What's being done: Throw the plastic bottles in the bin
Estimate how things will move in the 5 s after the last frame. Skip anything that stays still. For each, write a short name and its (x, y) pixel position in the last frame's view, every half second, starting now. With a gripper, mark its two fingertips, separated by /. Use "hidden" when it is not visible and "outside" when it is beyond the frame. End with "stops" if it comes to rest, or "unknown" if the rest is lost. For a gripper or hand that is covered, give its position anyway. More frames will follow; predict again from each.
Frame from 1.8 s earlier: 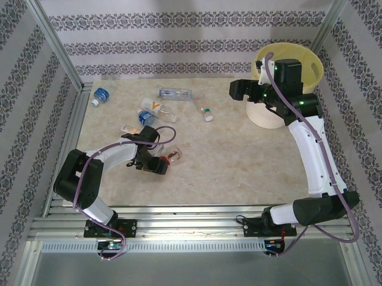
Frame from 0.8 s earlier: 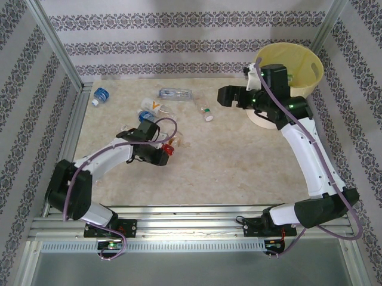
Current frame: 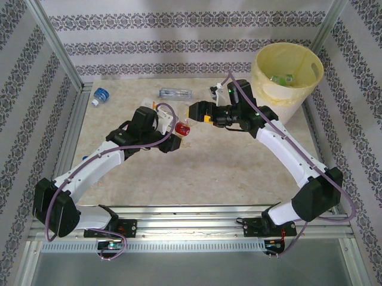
clear bottle with red label: (184, 124) (189, 125) (191, 123) (225, 98) (271, 65) (294, 53) (291, 72) (290, 80) hidden hidden hidden
robot's left gripper: (177, 139)/(181, 142) (181, 141)/(185, 144) (178, 134)/(191, 143) (178, 130)/(193, 138) (171, 124)/(187, 131) (166, 123)/(184, 129) (162, 123)/(180, 127) (143, 131)/(163, 130) (108, 147)/(129, 137) (91, 161)/(112, 149) (84, 175)/(103, 162)
robot's right gripper: (188, 114)/(202, 119) (184, 114)/(197, 119) (187, 112)/(196, 116) (219, 85)/(233, 88) (266, 54)/(287, 55) (292, 27)/(318, 28) (302, 20)/(324, 26) (279, 51)/(304, 59) (254, 60)/(279, 64) (252, 65)/(276, 68) (251, 68)/(274, 71)

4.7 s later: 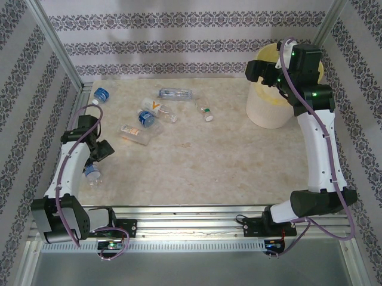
water bottle with blue cap: (92, 172) (92, 172) (92, 172) (101, 162) (124, 142) (162, 119) (182, 116) (187, 117) (189, 118) (203, 110) (242, 84)
robot's left gripper: (85, 167)/(106, 154) (84, 178)/(103, 164) (87, 180)/(104, 167) (97, 175)/(108, 167) (124, 141)/(135, 138) (164, 123)/(172, 126) (182, 123)/(189, 127) (187, 123)/(193, 128) (188, 124)/(194, 128) (181, 120)/(195, 129) (176, 118)/(191, 126)
robot's right gripper: (251, 66)/(275, 70) (249, 68)/(273, 71) (249, 68)/(272, 71) (248, 68)/(272, 71) (239, 69)/(261, 71) (208, 80)/(224, 83) (186, 93)/(198, 94) (184, 95)/(194, 98) (185, 97)/(190, 98) (192, 91)/(196, 92) (256, 56)/(262, 57)

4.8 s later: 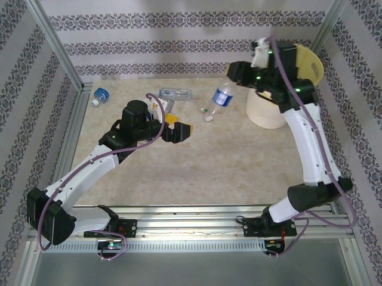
water bottle with blue cap: (223, 97) (270, 64) (304, 37) (309, 29) hidden (289, 84) hidden hidden hidden hidden (289, 84)
robot's left gripper: (177, 119)/(192, 127) (174, 117)/(190, 124) (170, 115)/(186, 121) (165, 114)/(182, 118) (154, 119)/(171, 117) (141, 128)/(159, 119) (139, 132)/(156, 121) (137, 131)/(154, 120) (133, 134)/(150, 122) (132, 140)/(148, 129) (132, 144)/(146, 134)
robot's right gripper: (227, 71)/(232, 72) (288, 38)/(296, 39) (323, 14)/(334, 14) (319, 9)/(328, 10) (289, 42)/(311, 48) (276, 44)/(302, 48) (253, 61)/(277, 61) (243, 72)/(266, 70) (244, 76)/(267, 74) (243, 77)/(267, 74) (241, 80)/(264, 77)

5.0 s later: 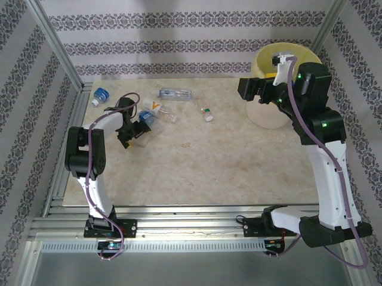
clear bottle with orange text label: (134, 135) (133, 138) (131, 117) (161, 104) (186, 101) (195, 102) (199, 101) (207, 99) (231, 88) (254, 75) (278, 51)
robot's left gripper: (132, 144)/(146, 133) (133, 145)/(142, 139) (133, 127)/(143, 123) (165, 112)/(174, 114) (193, 109)/(199, 113) (201, 106)/(206, 111) (205, 109)/(210, 114) (205, 108)/(211, 114) (196, 105)/(205, 112) (188, 102)/(199, 109) (185, 101)/(197, 107)
robot's right gripper: (241, 80)/(265, 77) (240, 80)/(263, 77) (237, 81)/(259, 78) (223, 84)/(241, 83) (200, 91)/(213, 88) (195, 93)/(206, 91) (194, 94)/(203, 92) (195, 94)/(201, 92) (209, 86)/(218, 85) (251, 67)/(263, 67) (289, 42)/(305, 43)

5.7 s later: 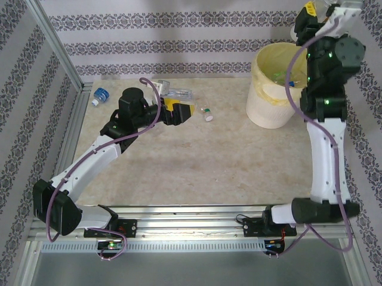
clear bottle with orange text label: (310, 19) (287, 51) hidden hidden (272, 69) (272, 69) (272, 69) (272, 69) (272, 69) (272, 69) hidden
blue-label bottle with white cap: (150, 122) (150, 122) (150, 122) (150, 122) (150, 122) (149, 122) (146, 125) (146, 118) (151, 110) (166, 105) (185, 104)
robot's left gripper: (180, 102)/(193, 107) (163, 105)/(179, 104) (141, 123)/(160, 115) (142, 131)/(160, 123) (142, 131)/(160, 123) (144, 132)/(159, 125) (142, 134)/(152, 130) (142, 129)/(152, 126) (146, 120)/(155, 119) (162, 117)/(171, 118) (181, 116)/(188, 118)
robot's right gripper: (312, 4)/(331, 6) (284, 44)/(305, 49) (263, 51)/(288, 54) (248, 65)/(272, 65) (241, 72)/(265, 70) (238, 74)/(261, 71) (239, 78)/(263, 74) (239, 78)/(262, 76) (238, 79)/(261, 77) (236, 80)/(258, 79) (231, 84)/(251, 85)

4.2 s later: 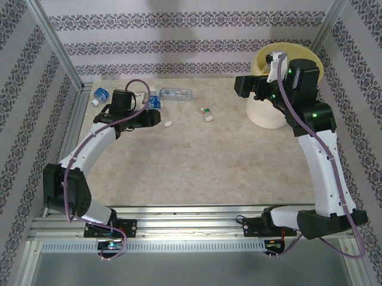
blue-label bottle with white cap: (154, 107) (174, 105) (192, 105) (207, 108) (211, 110) (213, 110) (214, 111) (223, 107) (245, 91) (269, 65) (278, 45)
robot's left gripper: (150, 118)/(159, 117) (171, 114)/(179, 116) (190, 114)/(196, 118) (202, 120)/(208, 124) (206, 121)/(212, 125) (208, 121)/(213, 126) (206, 117)/(218, 128) (203, 116)/(215, 126) (196, 113)/(209, 121) (193, 112)/(206, 119) (191, 111)/(205, 117)
robot's right gripper: (238, 79)/(261, 77) (234, 82)/(255, 82) (225, 85)/(243, 87) (214, 88)/(228, 91) (213, 89)/(223, 91) (214, 90)/(219, 91) (215, 91)/(219, 92) (225, 87)/(229, 88) (253, 68)/(259, 69) (279, 43)/(286, 42) (293, 18)/(302, 16)

